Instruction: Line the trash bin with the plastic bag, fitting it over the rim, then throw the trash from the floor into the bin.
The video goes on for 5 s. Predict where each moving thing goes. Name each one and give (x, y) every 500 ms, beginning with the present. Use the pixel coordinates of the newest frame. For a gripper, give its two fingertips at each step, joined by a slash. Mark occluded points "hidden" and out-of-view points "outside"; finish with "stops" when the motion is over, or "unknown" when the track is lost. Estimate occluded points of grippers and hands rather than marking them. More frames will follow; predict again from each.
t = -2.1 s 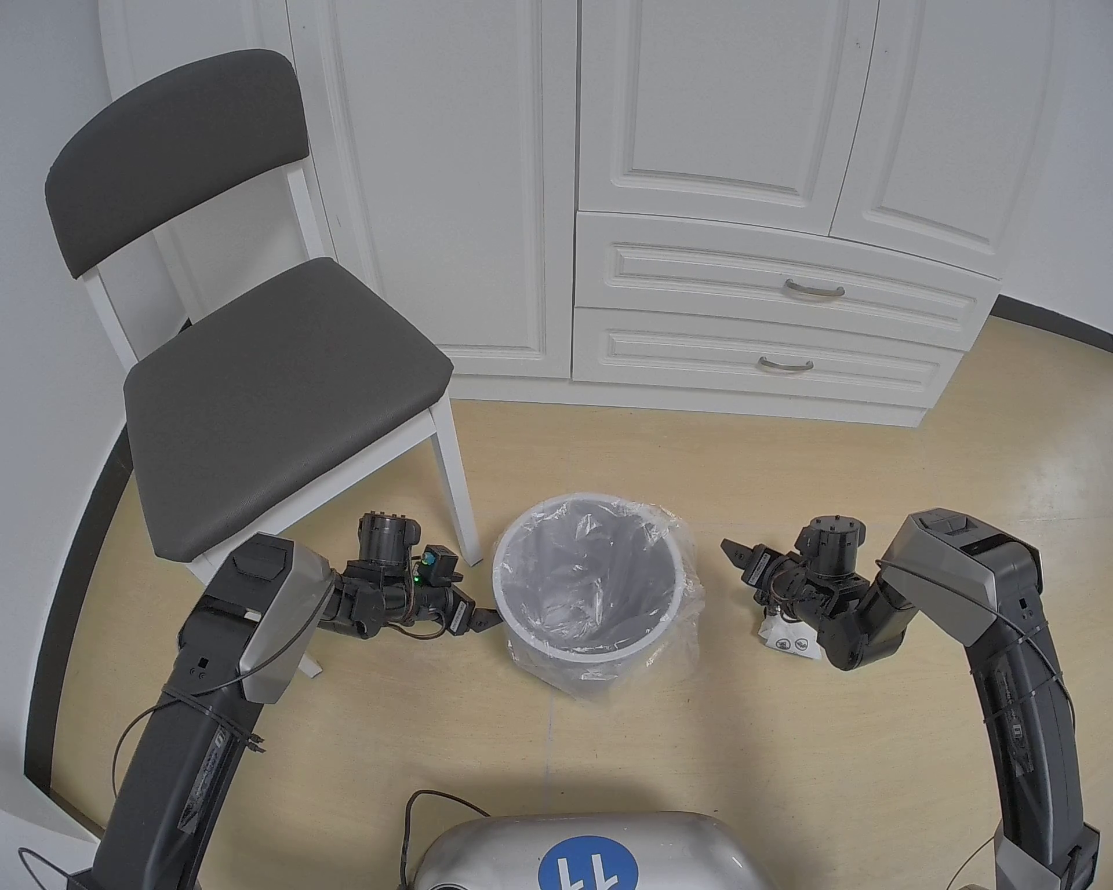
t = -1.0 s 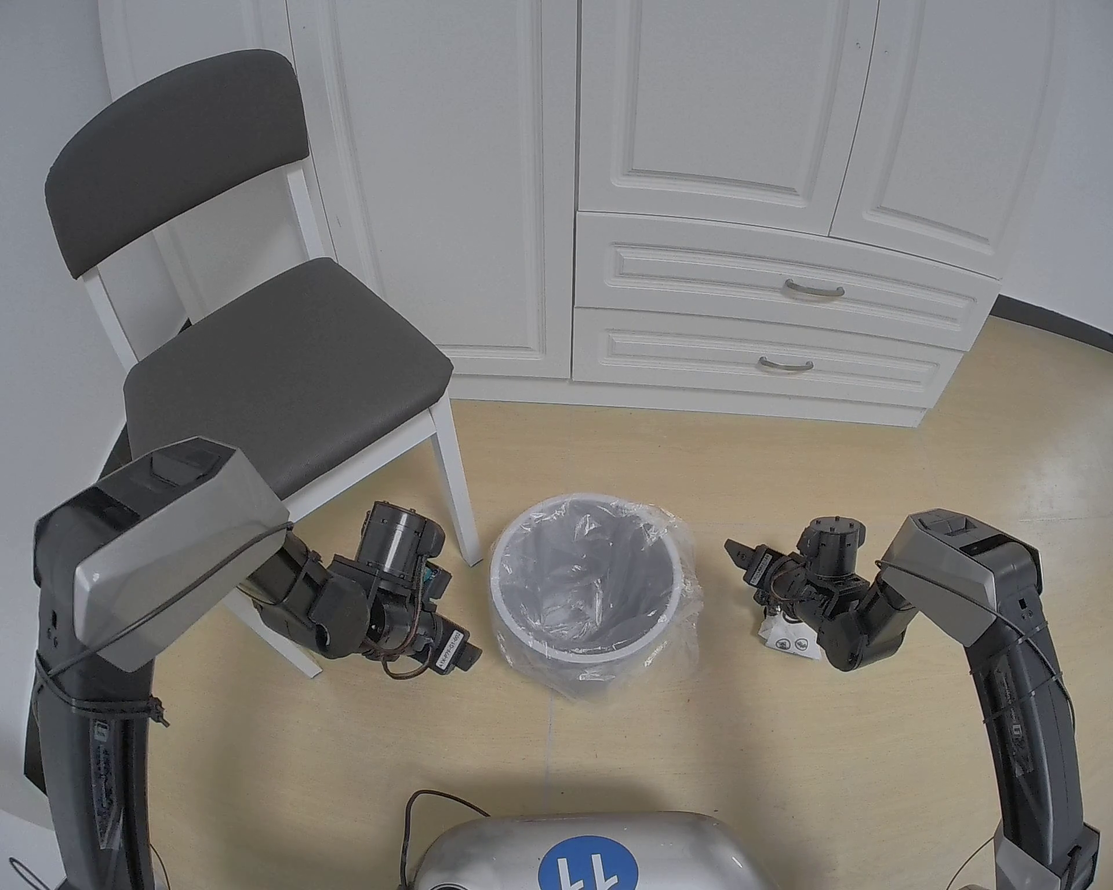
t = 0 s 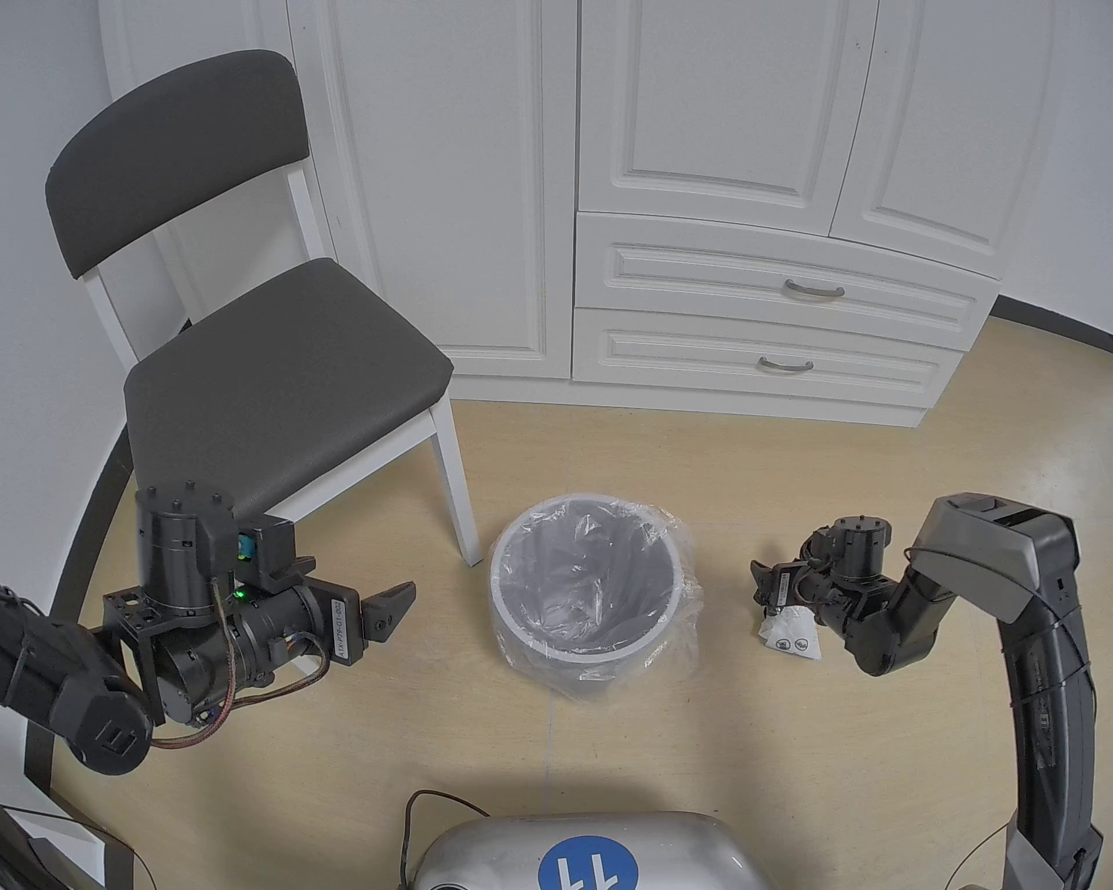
crumpled black and white wrapper: (795, 601) (795, 601) (795, 601) (795, 601) (795, 601) (795, 601) (794, 600) (791, 597) (791, 581) (795, 531) (800, 481)
robot's left gripper: (313, 563)/(409, 586) (300, 497)/(403, 519) (274, 473)/(380, 493) (204, 438)/(303, 453) (125, 390)/(207, 401) (104, 381)/(178, 390) (118, 387)/(198, 406) (145, 401)/(235, 434) (130, 395)/(217, 434) (127, 394)/(213, 440) (117, 374)/(207, 435)
robot's right gripper: (758, 563)/(819, 558) (800, 522)/(870, 500) (817, 542)/(890, 515) (837, 464)/(910, 473) (806, 473)/(869, 492) (806, 536)/(861, 554) (799, 569)/(852, 584) (787, 575)/(838, 592) (788, 568)/(835, 584) (811, 554)/(814, 555) (813, 487)/(816, 487)

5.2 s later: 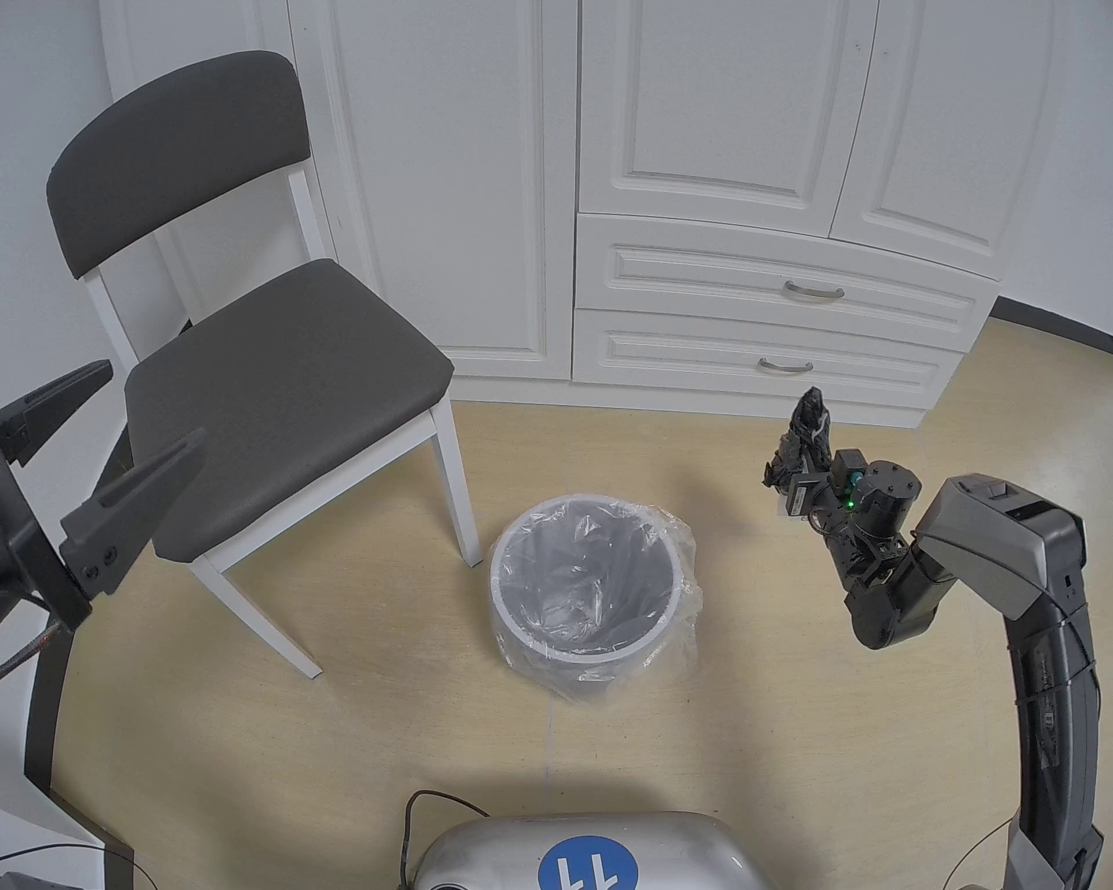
crumpled black and white wrapper: (802, 461) (722, 482) (643, 503) (594, 526) (594, 549) (593, 571) (595, 585) (595, 594) (585, 572) (582, 551) (589, 543)
robot's left gripper: (106, 369)/(196, 436) (78, 343)/(166, 414) (51, 320)/(133, 387) (27, 307)/(99, 369) (27, 310)/(101, 376) (39, 321)/(118, 393) (40, 322)/(120, 395) (41, 323)/(121, 396) (44, 330)/(130, 414) (46, 332)/(133, 418) (52, 339)/(142, 429)
robot's right gripper: (811, 451)/(814, 451) (719, 447)/(724, 446) (639, 475)/(644, 475) (601, 516)/(605, 516) (602, 537)/(606, 538) (605, 568)/(609, 568) (605, 586)/(609, 587) (606, 595)/(610, 595) (594, 570)/(598, 570) (586, 548)/(590, 548) (601, 531)/(605, 532)

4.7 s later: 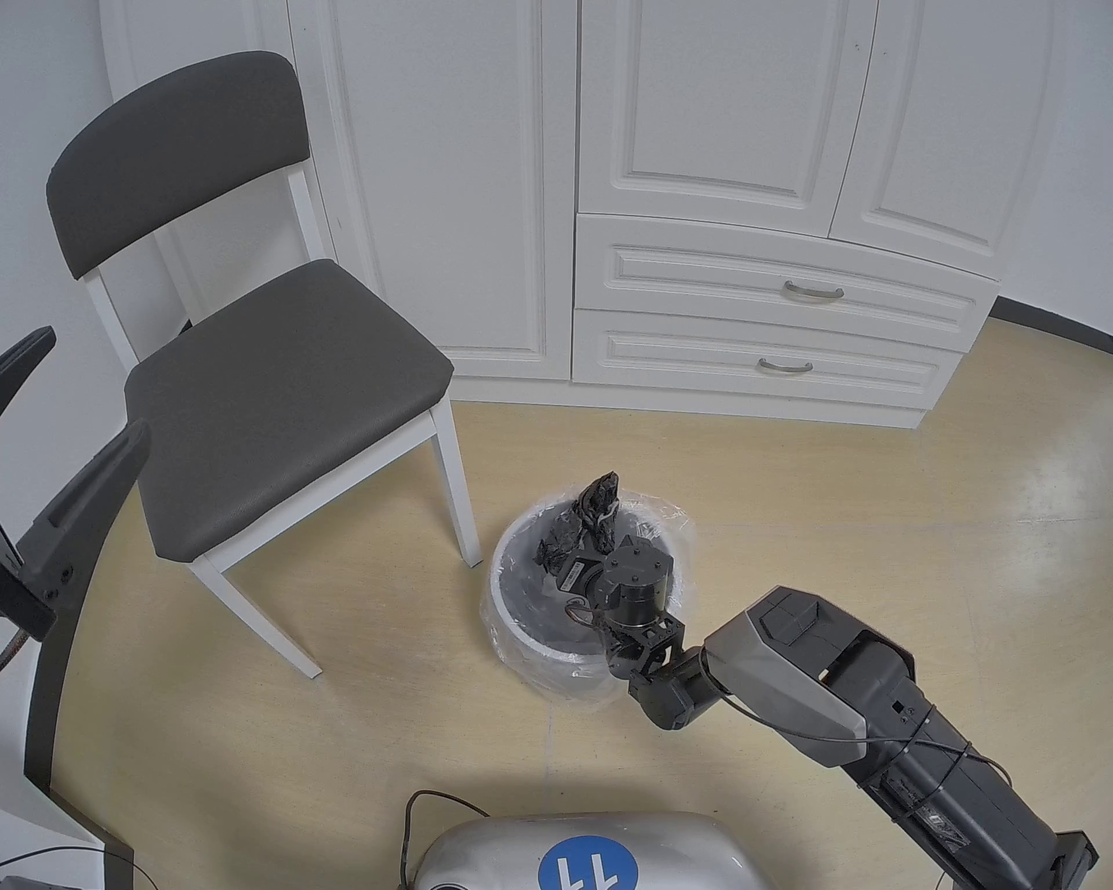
crumpled black and white wrapper: (583, 542) (593, 544) (576, 584) (576, 572) (575, 576) stops
robot's left gripper: (50, 336)/(139, 425) (52, 339)/(142, 430) (54, 343)/(145, 435) (55, 345)/(146, 439) (48, 340)/(139, 436) (40, 338)/(129, 433) (39, 338)/(128, 432) (39, 339)/(128, 433) (47, 344)/(140, 435) (48, 352)/(133, 362) outside/(67, 305)
robot's right gripper: (592, 534)/(596, 535) (602, 539)/(606, 540) (584, 580)/(588, 581) (584, 567)/(588, 568) (594, 566)/(598, 567) (588, 563)/(608, 567) (563, 555)/(631, 570) (577, 559)/(654, 553) (692, 560)/(769, 521) (853, 478)/(923, 477) (973, 340)/(1039, 365)

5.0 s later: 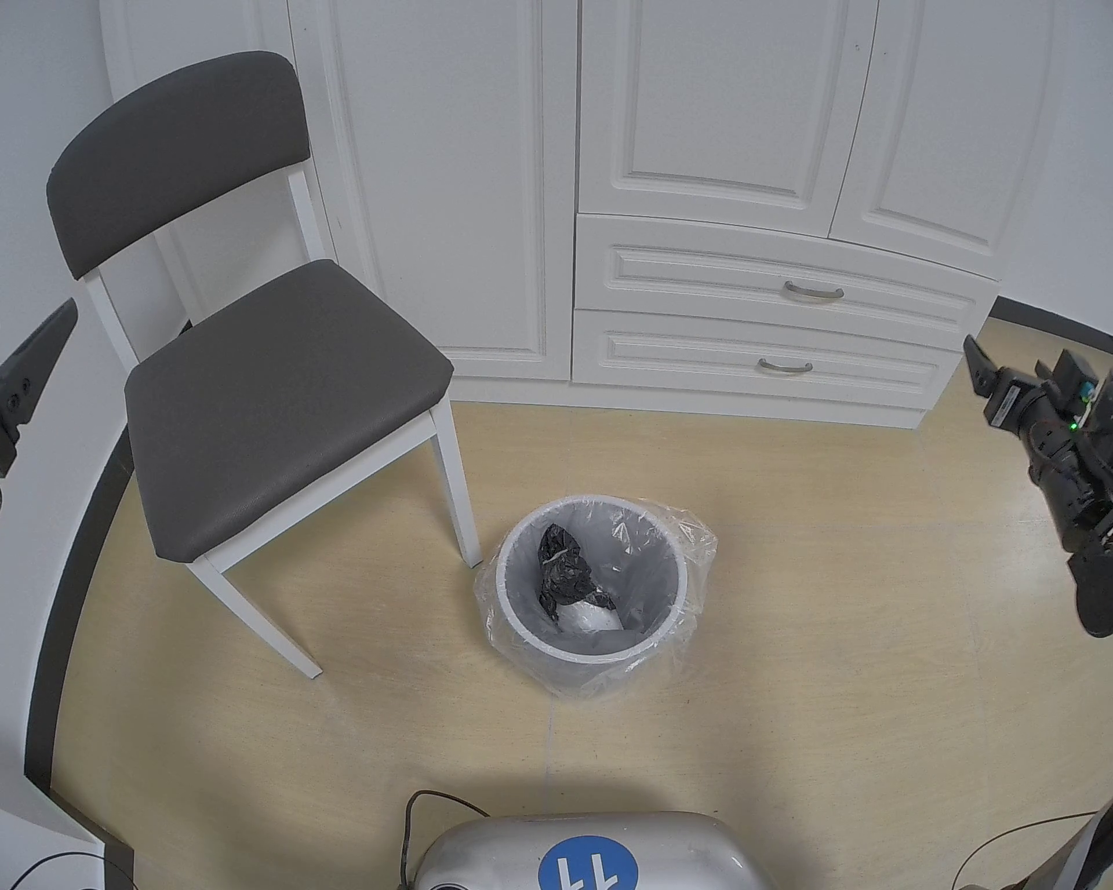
robot's left gripper: outside/(67, 305) outside/(1, 279) outside outside outside outside outside outside (20, 720)/(94, 758) (48, 746)/(125, 783) (49, 746)/(128, 786)
robot's right gripper: (973, 340)/(1039, 365) outside outside outside outside outside outside outside outside outside (1095, 697)/outside

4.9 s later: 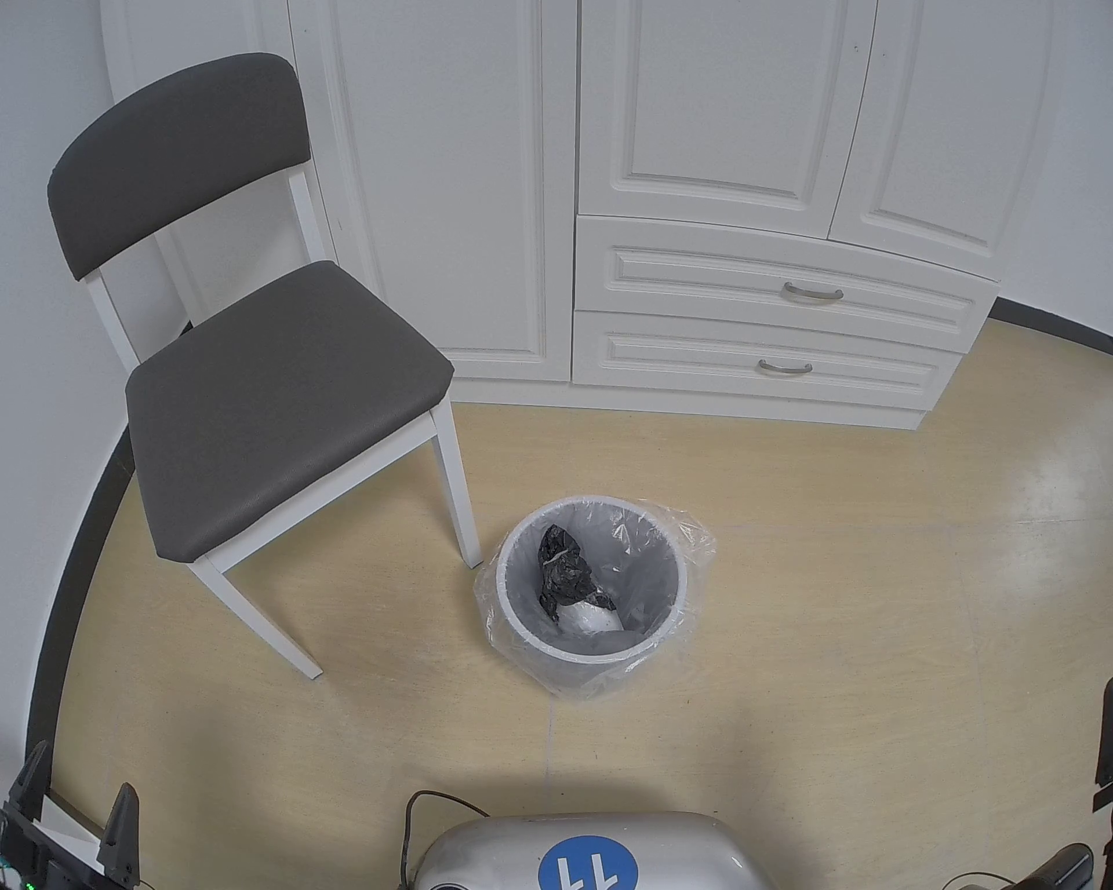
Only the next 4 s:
robot's right gripper: outside (1066, 728)/outside (1052, 741)/outside (1042, 751)/(1108, 699) (1043, 751)/(1098, 711) (1040, 755)/(1100, 706) (1043, 751)/(1099, 708) stops

